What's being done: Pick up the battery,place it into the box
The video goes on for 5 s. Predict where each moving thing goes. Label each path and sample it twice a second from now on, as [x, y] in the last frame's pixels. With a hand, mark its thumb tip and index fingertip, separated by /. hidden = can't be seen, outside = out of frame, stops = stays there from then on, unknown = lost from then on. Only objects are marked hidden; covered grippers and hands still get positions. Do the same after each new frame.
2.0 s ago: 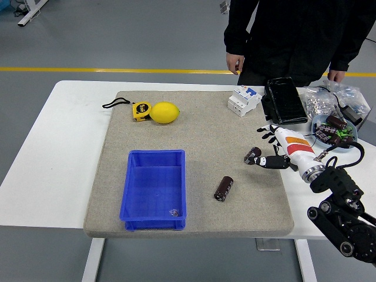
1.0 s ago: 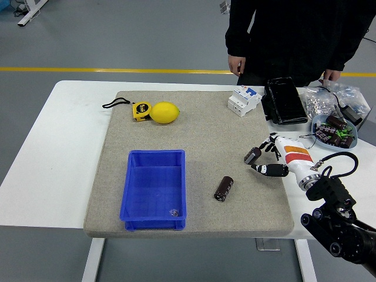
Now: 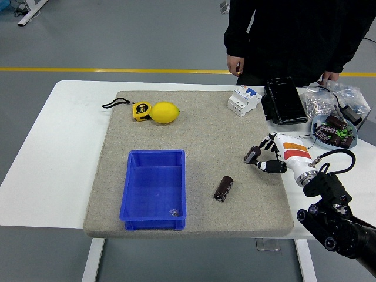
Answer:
short dark brown cylindrical battery: [253, 155] [249, 158] [241, 163] [237, 165] [239, 166] [239, 167] [234, 168] stops
white robot hand: [251, 162]/[259, 147] [248, 166]/[254, 151] [245, 166]/[250, 151] [239, 164]/[242, 145] [233, 166]/[237, 142] [232, 171]/[237, 146] [230, 179]/[235, 153] [228, 179]/[233, 155] [228, 178]/[234, 157] [227, 177]/[235, 161] [227, 174]/[235, 161]
human hand on the left: [240, 73]/[238, 76] [240, 74]/[237, 77] [240, 75]/[238, 78] [240, 74]/[237, 78] [240, 74]/[238, 77] [239, 72]/[237, 75] [233, 70]/[231, 73] [214, 64]/[212, 67] [197, 50]/[195, 53] [194, 46]/[194, 49] [191, 49]/[190, 53]
human hand on the right: [323, 83]/[327, 87] [321, 83]/[326, 87] [321, 84]/[325, 87] [320, 84]/[325, 87] [321, 84]/[325, 87] [320, 84]/[324, 87] [314, 83]/[317, 86] [292, 78]/[291, 82] [263, 72]/[263, 76] [257, 68]/[257, 72] [258, 67]/[258, 71]

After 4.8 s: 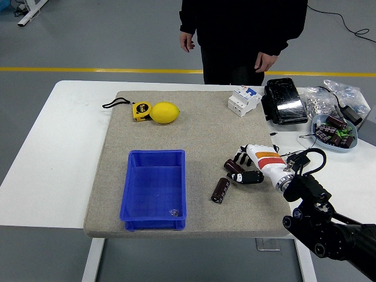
short dark brown cylindrical battery: [234, 168] [235, 167] [235, 165] [225, 156] [191, 146] [158, 169] [167, 190] [168, 196] stops
white robot hand: [227, 175]/[234, 161] [228, 173]/[236, 161] [229, 171]/[237, 159] [219, 163]/[228, 152] [186, 153]/[194, 141] [154, 176]/[158, 157] [159, 188]/[157, 152] [171, 173]/[169, 135] [212, 174]/[214, 141] [219, 187]/[223, 153] [213, 199]/[218, 164]
human hand on the right: [256, 68]/[256, 72] [260, 66]/[261, 70] [264, 64]/[264, 68] [261, 65]/[262, 69] [263, 65]/[264, 69] [261, 66]/[261, 70] [260, 66]/[260, 70] [259, 57]/[258, 61] outside outside outside

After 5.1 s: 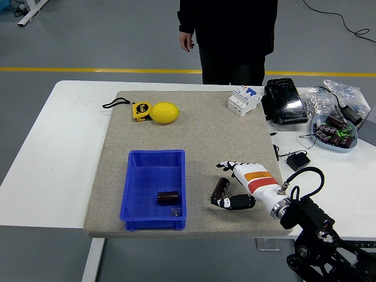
long dark brown cylindrical battery: [220, 190] [220, 190] [220, 190] [220, 190] [222, 189] [219, 187] [197, 161] [172, 170] [163, 173] stops
white robot hand: [211, 201]/[216, 166] [211, 202]/[217, 167] [211, 201]/[220, 166] [211, 203]/[220, 170] [213, 201]/[226, 177] [210, 199]/[223, 174] [189, 175]/[201, 148] [166, 178]/[172, 135] [159, 166]/[166, 115] [208, 115]/[236, 70] [289, 134]/[284, 102]
human hand on the left: [190, 48]/[189, 52] [190, 47]/[189, 51] [189, 47]/[189, 51] [189, 47]/[188, 51] [190, 48]/[189, 51] [190, 48]/[189, 51] [192, 48]/[190, 51] [194, 52]/[193, 55] [195, 55]/[194, 58] [178, 19]/[176, 31] [156, 166]/[170, 165]
human hand on the right: outside outside outside outside outside outside [247, 2]/[252, 2] [266, 46]/[269, 47] [280, 70]/[284, 71] [295, 79]/[297, 81] outside

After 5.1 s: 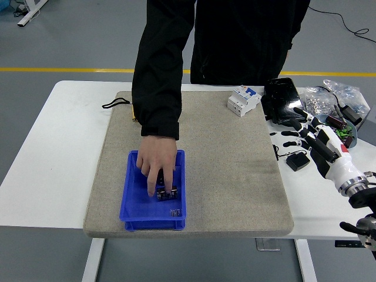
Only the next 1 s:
short dark brown cylindrical battery: [167, 193] [167, 192] [170, 169]
long dark brown cylindrical battery: [162, 173] [162, 175] [169, 161]
white robot hand: [305, 137]/[294, 109] [335, 114]/[308, 116] [331, 116]/[305, 119]
human hand on the left: [151, 195]/[169, 192] [151, 202]/[165, 199] [159, 177]/[169, 176]

